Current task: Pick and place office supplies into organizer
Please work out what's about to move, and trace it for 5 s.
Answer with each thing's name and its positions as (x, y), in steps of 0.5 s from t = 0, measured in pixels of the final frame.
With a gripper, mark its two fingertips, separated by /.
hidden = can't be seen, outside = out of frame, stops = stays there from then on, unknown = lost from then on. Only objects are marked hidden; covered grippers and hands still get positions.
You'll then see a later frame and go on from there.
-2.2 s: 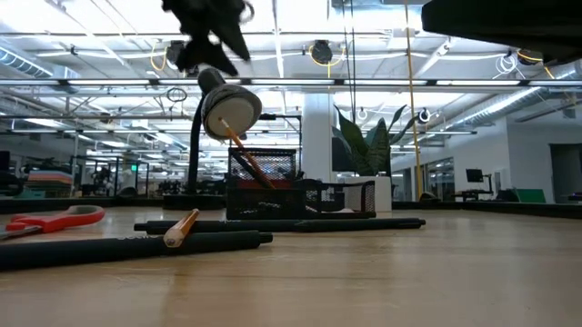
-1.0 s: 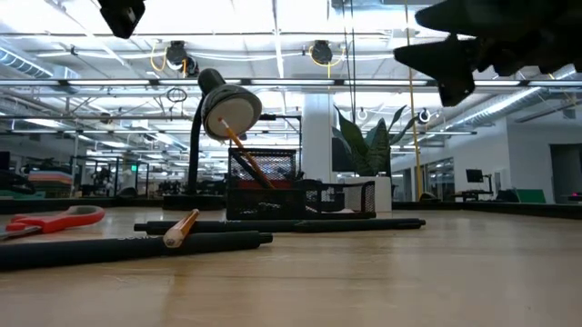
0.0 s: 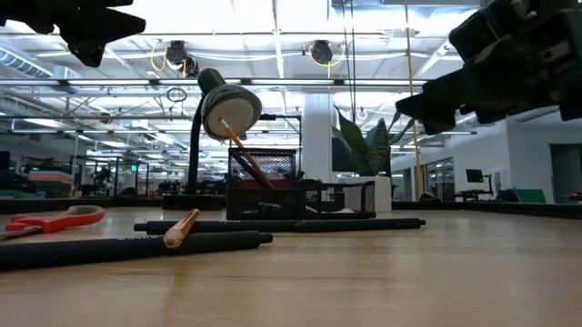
black pen: (360, 224) (360, 224) (360, 224) (360, 224) (360, 224) (360, 224) (360, 224) (363, 225) (369, 226) (382, 226) (368, 188)
robot's right gripper: (413, 99)/(393, 112) (400, 146)/(383, 151) (399, 165)/(377, 168) (403, 184)/(380, 186) (403, 200)/(380, 200) (404, 212)/(380, 210) (394, 234)/(372, 230) (399, 248)/(387, 246) (406, 252)/(399, 252) (414, 232)/(405, 232) (399, 198)/(391, 201)

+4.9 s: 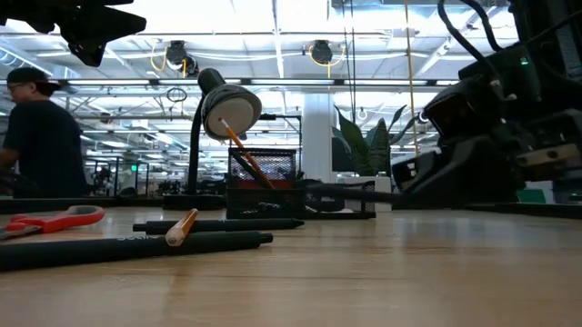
black pen: (375, 196) (344, 157) (276, 116) (226, 89) (204, 82) (193, 89) (180, 90) (170, 96) (167, 92) (164, 91) (151, 59)
robot's left gripper: (147, 22)/outside (139, 27)/outside (120, 83)/(128, 38) (113, 95)/(130, 42) (120, 110)/(139, 54) (129, 102)/(147, 47) (127, 100)/(144, 43) (127, 102)/(142, 45) (129, 85)/(134, 68) (113, 89)/(115, 73) (96, 66)/(92, 51)
robot's right gripper: (404, 204)/(397, 205) (386, 172)/(378, 175) (339, 153)/(329, 156) (272, 132)/(265, 134) (256, 101)/(251, 104) (245, 111)/(242, 113) (220, 108)/(218, 109) (214, 115)/(213, 116) (214, 112)/(212, 113) (216, 78)/(211, 87) outside

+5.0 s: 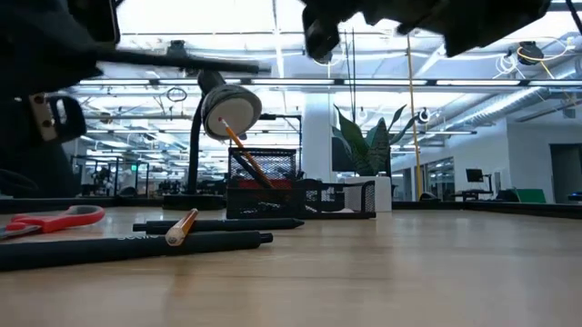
black pen: (151, 59) hidden hidden hidden hidden hidden hidden hidden (207, 20) (240, 67) (274, 94)
robot's left gripper: (96, 66)/(92, 51) (121, 4)/outside outside outside outside outside outside outside (165, 28)/outside outside (131, 3)/outside
robot's right gripper: outside outside/(284, 4) outside/(280, 3) outside outside outside outside outside (242, 18)/(241, 24) (271, 44)/(272, 47) (291, 82)/(292, 83)

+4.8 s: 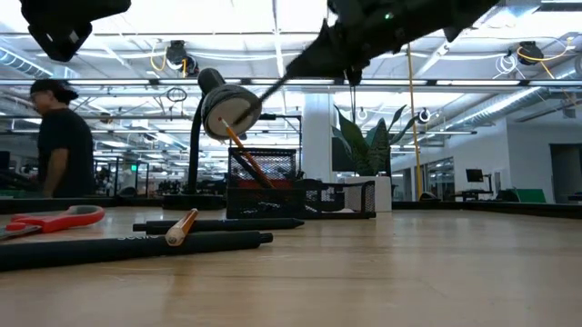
black pen: (268, 94) (282, 94) (285, 123) (286, 147) (283, 158) stops
robot's left gripper: (129, 1)/outside (131, 9)/outside (131, 10)/outside (130, 14)/outside (130, 16)/outside (134, 30)/outside (128, 28)/outside (156, 73)/(151, 11) (155, 81)/(153, 21) (140, 61)/outside (147, 43)/outside
robot's right gripper: (287, 74)/(289, 76) (295, 72)/(297, 73) (304, 87)/(305, 88) (288, 138)/(290, 139) (275, 141)/(278, 143) (265, 94)/(267, 98) (285, 62)/(281, 75) (321, 100)/(318, 123) (343, 82)/(339, 108) (326, 65)/(325, 98) (311, 32)/(311, 67)

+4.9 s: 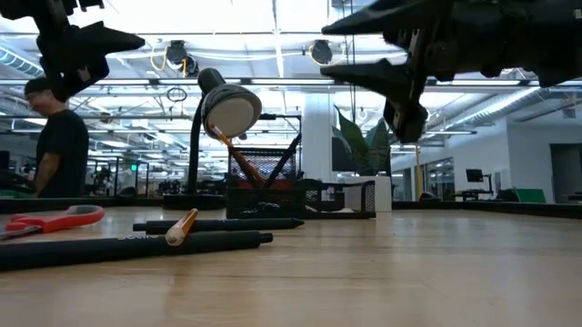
yellow pencil: (182, 227) (182, 227) (182, 227) (182, 227) (182, 227) (182, 227) (182, 227) (182, 227) (182, 227) (168, 228) (169, 225)
robot's left gripper: (144, 42)/outside (135, 6)/outside (130, 14)/outside (166, 87)/(180, 32) (220, 84)/(248, 31) (204, 152)/(263, 107) (134, 167)/(209, 133) (134, 194)/(207, 167) (137, 241)/(215, 216) (142, 241)/(196, 226) (193, 226)/(197, 224)
robot's right gripper: (318, 41)/(318, 73) (291, 76)/(303, 101) (349, 161)/(358, 176) (343, 79)/(349, 89) (408, 35)/(399, 52) (483, 30)/(462, 55) (530, 3)/(497, 34) (531, 21)/(498, 51) (537, 21)/(503, 51) (537, 23)/(503, 53) (537, 28)/(503, 57)

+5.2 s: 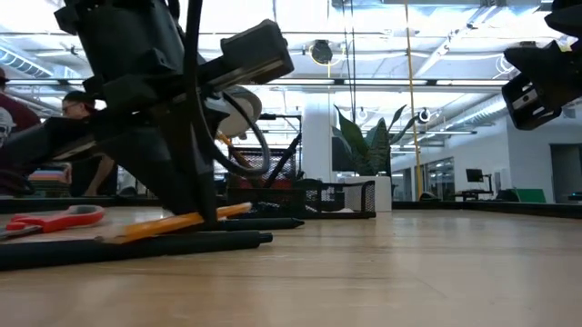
yellow pencil: (176, 223) (227, 171) (286, 110) (359, 30) (364, 21) (367, 14) (365, 19) (355, 48) (337, 64) (308, 62) (278, 60)
robot's left gripper: (204, 221)/(210, 219) (236, 195)/(240, 193) (316, 96)/(320, 92) (364, 30)/(368, 24) (369, 24)/(372, 19) (369, 24)/(372, 19) (368, 24)/(372, 17) (356, 44)/(372, 20) (267, 111)/(299, 82) outside outside
robot's right gripper: (537, 32)/(504, 61) (511, 46)/(486, 73) (468, 48)/(452, 79) (419, 36)/(406, 76) (378, 13)/(368, 55) (347, 17)/(338, 57) (341, 14)/(335, 33) (339, 15)/(338, 19) (337, 22)/(336, 25) (295, 57)/(295, 59) (277, 28)/(277, 29)

